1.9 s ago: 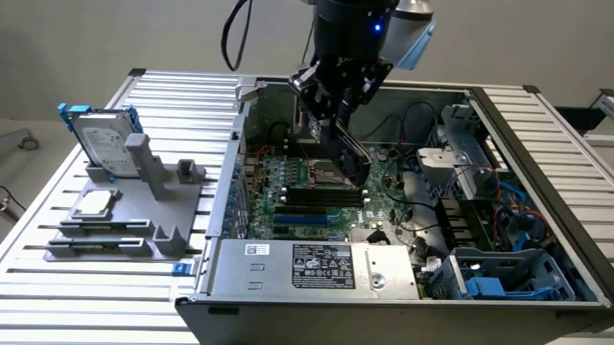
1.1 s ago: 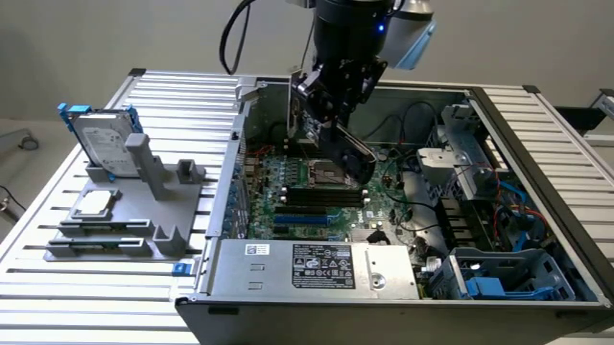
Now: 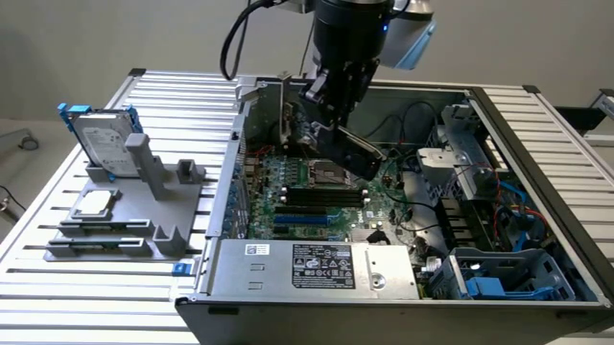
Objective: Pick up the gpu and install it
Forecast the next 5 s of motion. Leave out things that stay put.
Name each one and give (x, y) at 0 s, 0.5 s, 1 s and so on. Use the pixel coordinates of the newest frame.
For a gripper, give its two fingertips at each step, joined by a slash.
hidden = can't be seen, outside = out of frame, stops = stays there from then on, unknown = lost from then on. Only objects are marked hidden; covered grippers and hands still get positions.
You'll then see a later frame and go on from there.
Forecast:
graphics card: (332, 144) (331, 143) (331, 143) (330, 143) (329, 143) (328, 143) (327, 145) (326, 148) (325, 151) (321, 159) (312, 165)
gripper: (335, 132)/(328, 138) (335, 132)/(329, 139) (334, 133)/(329, 140) (333, 133)/(329, 140) (333, 134)/(330, 141) (332, 135)/(330, 142) (331, 136)/(331, 144) (330, 139)/(331, 147) (329, 143)/(330, 152) (327, 151)/(328, 159) (316, 157)/(317, 166)

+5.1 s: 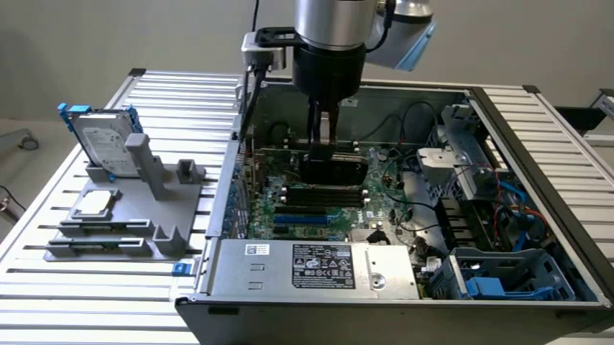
graphics card: (311, 167) (308, 173) (307, 180) (306, 185) (304, 189) (303, 191) (302, 193) (301, 194) (300, 196) stops
gripper: (314, 158)/(315, 167) (312, 165)/(312, 174) (311, 172)/(312, 181) (310, 177)/(311, 186) (307, 181)/(308, 190) (306, 182)/(307, 191) (306, 184)/(307, 193) (306, 187)/(306, 196) (305, 188)/(305, 197) (304, 191)/(305, 200) (304, 194)/(304, 202)

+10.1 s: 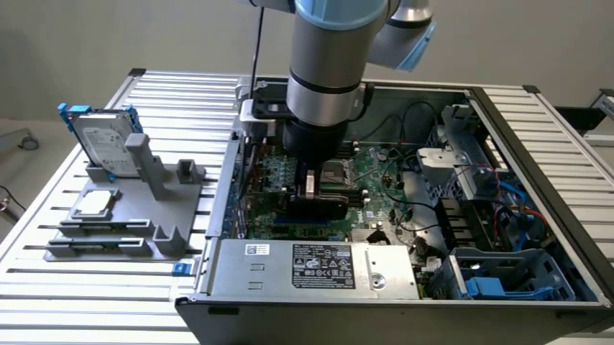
gripper: (301, 197)/(301, 206) (300, 198)/(301, 207) (300, 199)/(300, 208) (299, 199)/(300, 207) (300, 198)/(300, 207) (300, 198)/(300, 207) (300, 200)/(300, 209) (300, 200)/(300, 209) (300, 194)/(300, 209) (300, 184)/(300, 201) (300, 179)/(300, 193)

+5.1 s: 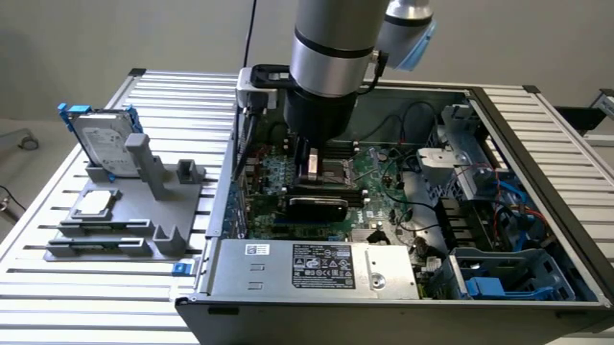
gripper: (300, 180)/(300, 191) (300, 185)/(300, 185) (300, 185)/(300, 185) (300, 185)/(300, 185) (300, 184)/(300, 185) (300, 187)/(300, 188) stops

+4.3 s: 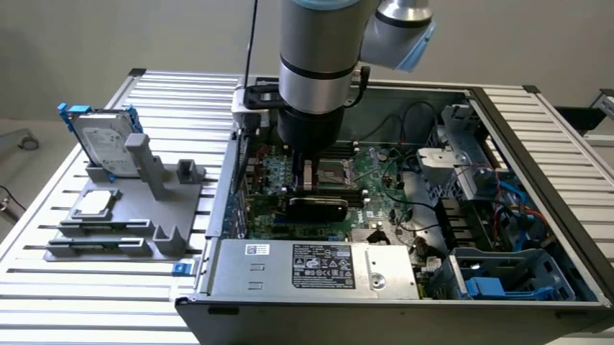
gripper: (300, 192)/(300, 192) (300, 192)/(300, 192) (300, 193)/(300, 193) (300, 193)/(300, 194) (300, 194)/(300, 195) (300, 192)/(300, 192) (299, 188)/(299, 189) (291, 190)/(291, 190) (284, 190)/(284, 191) (277, 191)/(277, 191) (272, 191)/(272, 191)

